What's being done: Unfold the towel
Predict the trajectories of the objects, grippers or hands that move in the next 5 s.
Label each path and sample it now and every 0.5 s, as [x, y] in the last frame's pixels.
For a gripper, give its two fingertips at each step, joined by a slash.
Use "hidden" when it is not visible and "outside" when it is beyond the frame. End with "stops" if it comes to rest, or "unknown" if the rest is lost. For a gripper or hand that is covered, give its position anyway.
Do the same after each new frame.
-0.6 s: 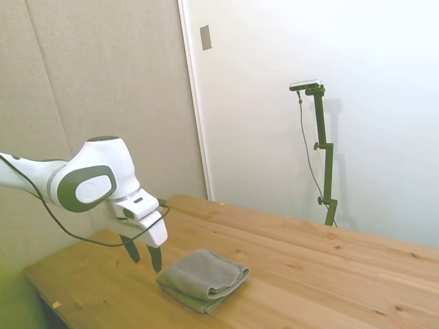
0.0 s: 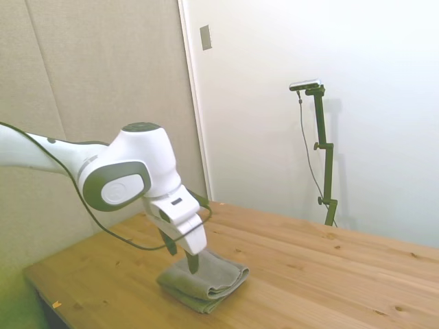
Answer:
grey towel: [203, 280] [203, 280] [203, 280] [203, 280] [203, 280] [202, 279] [199, 274] [195, 272] [191, 269] [187, 269] [184, 272]
gripper: [192, 268]/[173, 252] [221, 298]/[201, 272] [219, 303]/[199, 277] [219, 302]/[201, 280] [218, 301]/[207, 287] [208, 281]/[207, 280] [174, 232]/[174, 232] [164, 225]/[164, 225] [154, 219]/[154, 219] [146, 220]/[146, 220] [147, 216]/[141, 215]

